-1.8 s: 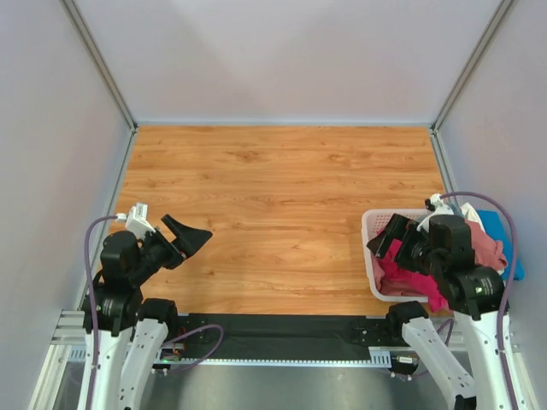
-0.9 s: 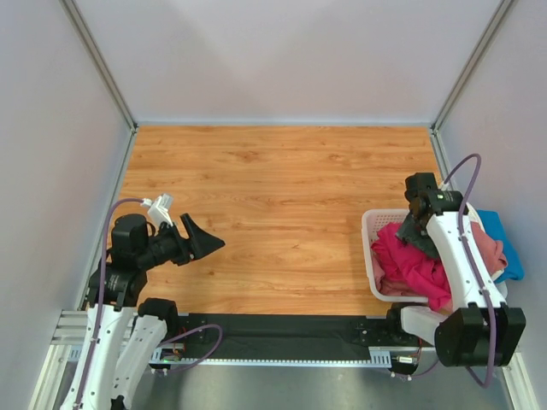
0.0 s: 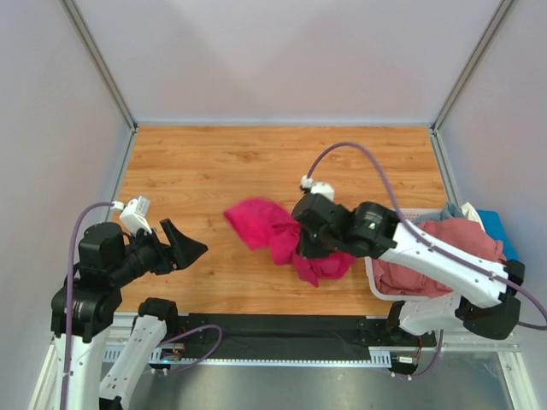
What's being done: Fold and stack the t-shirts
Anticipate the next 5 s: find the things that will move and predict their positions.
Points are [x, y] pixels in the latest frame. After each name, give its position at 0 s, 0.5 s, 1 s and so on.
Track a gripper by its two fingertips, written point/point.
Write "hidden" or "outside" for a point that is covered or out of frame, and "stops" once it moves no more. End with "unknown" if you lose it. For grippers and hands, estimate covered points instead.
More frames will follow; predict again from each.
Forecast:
magenta t-shirt: [289, 239] [289, 262] [288, 284] [290, 271] [292, 238] [299, 206] [333, 190] [281, 222] [232, 228] stops
robot's left gripper: [187, 249]/[206, 245] [207, 275]/[229, 266] [253, 256]/[278, 261] [281, 257]/[284, 258] [269, 229]/[269, 229] [272, 202]/[272, 202] [267, 147]/[267, 147] [178, 170]/[178, 170] [163, 192]/[188, 185] [200, 203]/[222, 199] [207, 190]/[223, 186]
robot's right gripper: [299, 248]/[299, 248] [313, 257]/[337, 258] [324, 252]/[344, 251] [315, 245]/[332, 244] [327, 232]/[327, 232] [377, 156]/[377, 156] [418, 108]/[418, 108] [277, 75]/[285, 75] [299, 173]/[312, 174] [305, 230]/[323, 230] [314, 219]/[329, 220]

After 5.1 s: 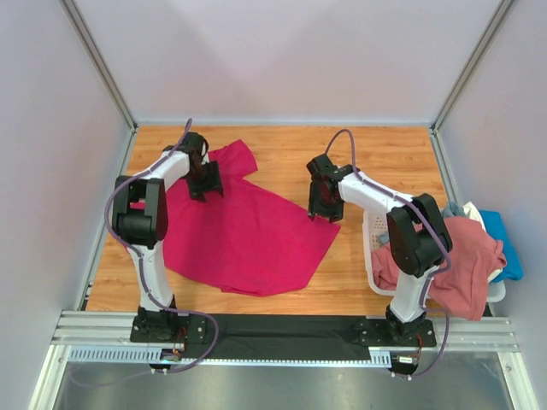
magenta t-shirt: [229, 228] [232, 236] [236, 244] [236, 244] [236, 244] [236, 244] [236, 244] [236, 242] [236, 220] [237, 174] [210, 186]
robot's left gripper: [207, 201]/[223, 196] [215, 242]/[230, 232] [216, 217]/[235, 209] [241, 165]/[251, 167] [245, 170]/[252, 173] [248, 171]/[251, 172] [246, 173]/[246, 173] [240, 161]/[240, 161] [224, 126]/[224, 126] [147, 55]/[147, 55] outside
robot's right gripper: [314, 219]/[329, 221] [317, 228]/[332, 230] [321, 223]/[338, 223] [322, 211]/[340, 212] [326, 214]/[344, 216] [328, 217]/[345, 220] [331, 220]/[344, 223] [334, 219]/[341, 220] [338, 183]/[338, 183] [369, 128]/[369, 128] [423, 123]/[423, 123]

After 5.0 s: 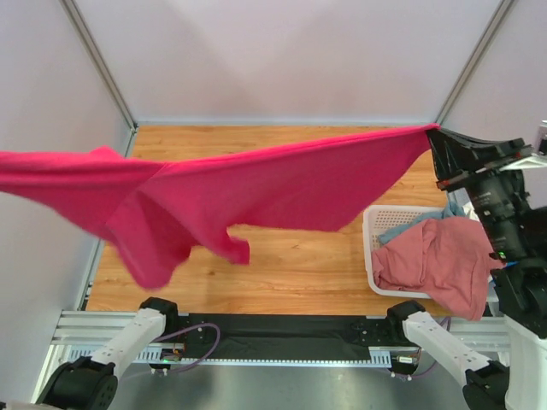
magenta t-shirt: [203, 195] [232, 235] [268, 228] [269, 222] [268, 223] [269, 229] stops
robot's left gripper: outside [154, 76]/[154, 76] [219, 147]/[219, 147] [217, 128]/[217, 128] [228, 127]/[228, 127] [256, 207]/[256, 207] [239, 190]/[249, 190] [245, 222]/[254, 220] [252, 227]/[263, 222] stops
robot's right gripper: [431, 123]/[431, 123] [351, 140]/[351, 140] [330, 159]/[330, 159] [338, 149]/[338, 149] [346, 159]/[346, 159] [349, 165]/[349, 165] [341, 177]/[347, 178] [323, 176]/[336, 178] [323, 184]/[336, 185] [325, 183]/[338, 184] [329, 182]/[341, 183]

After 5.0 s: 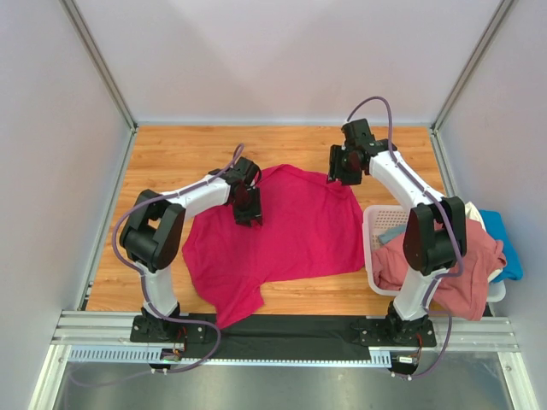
magenta t-shirt: [269, 233] [269, 233] [267, 228] [262, 220] [257, 211] [255, 204] [256, 199] [256, 196] stops
robot's left gripper: [252, 226]/[262, 224] [256, 224]/[256, 224] [217, 139]/[218, 139] [208, 218]/[216, 218] [202, 229]/[209, 227] [179, 189]/[196, 187] [191, 258]/[199, 254] [201, 270]/[212, 263] [208, 268]/[211, 267] [206, 253]/[206, 253] [204, 254]/[204, 254]
robot's right gripper: [329, 182]/[341, 183] [330, 184]/[342, 186] [323, 189]/[334, 191] [304, 223]/[317, 222] [292, 229]/[305, 227] [280, 193]/[292, 192] [310, 230]/[328, 228] [309, 247]/[327, 246] [312, 247]/[330, 246] [328, 255]/[341, 255] [327, 255]/[335, 255]

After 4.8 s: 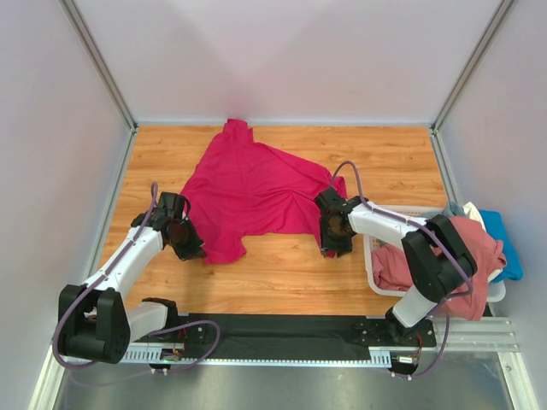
magenta t-shirt: [256, 195] [255, 189] [250, 170] [222, 178] [224, 193] [260, 196] [276, 187] [278, 187] [280, 188] [254, 180] [227, 181]
robot's left gripper: [205, 255]/[205, 255] [202, 244]/[202, 244] [176, 152]/[176, 152] [106, 104]/[106, 104] [19, 115]/[19, 115] [207, 145]/[207, 145] [219, 116]/[219, 116] [234, 157]/[234, 157] [228, 162]/[228, 162] [152, 61]/[152, 61] [41, 91]/[41, 91]
robot's right gripper: [325, 255]/[336, 255] [332, 253]/[332, 253] [332, 166]/[332, 166] [380, 137]/[380, 137] [390, 147]/[390, 147] [331, 167]/[331, 167] [338, 141]/[338, 141] [342, 147]/[342, 147] [330, 173]/[330, 173] [367, 116]/[367, 116] [399, 148]/[399, 148]

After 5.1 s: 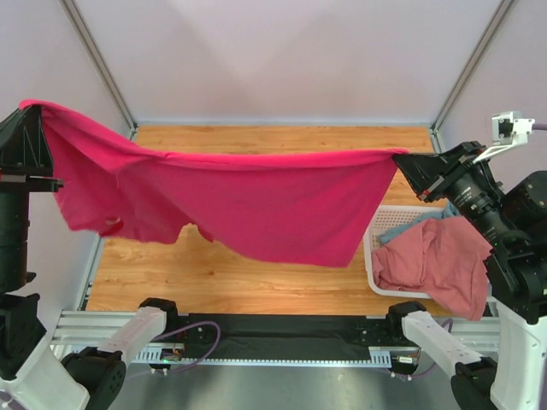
magenta t-shirt: [222, 196] [242, 224] [257, 224] [262, 212] stops
robot's left gripper: [34, 95]/[34, 95] [180, 102]/[180, 102] [210, 138]/[210, 138] [203, 127]/[210, 127] [205, 146]/[222, 148] [213, 172]/[225, 175] [215, 183]/[220, 184] [188, 175]/[188, 175] [157, 174]/[174, 174] [181, 225]/[188, 224] [174, 229]/[185, 226]
robot's right gripper: [396, 151]/[396, 151] [344, 168]/[344, 168] [339, 176]/[339, 176] [345, 168]/[345, 168] [343, 158]/[359, 163] [296, 200]/[306, 201] [289, 211]/[299, 211] [289, 214]/[297, 215] [292, 219]/[301, 220] [305, 243]/[315, 243] [311, 249]/[321, 249]

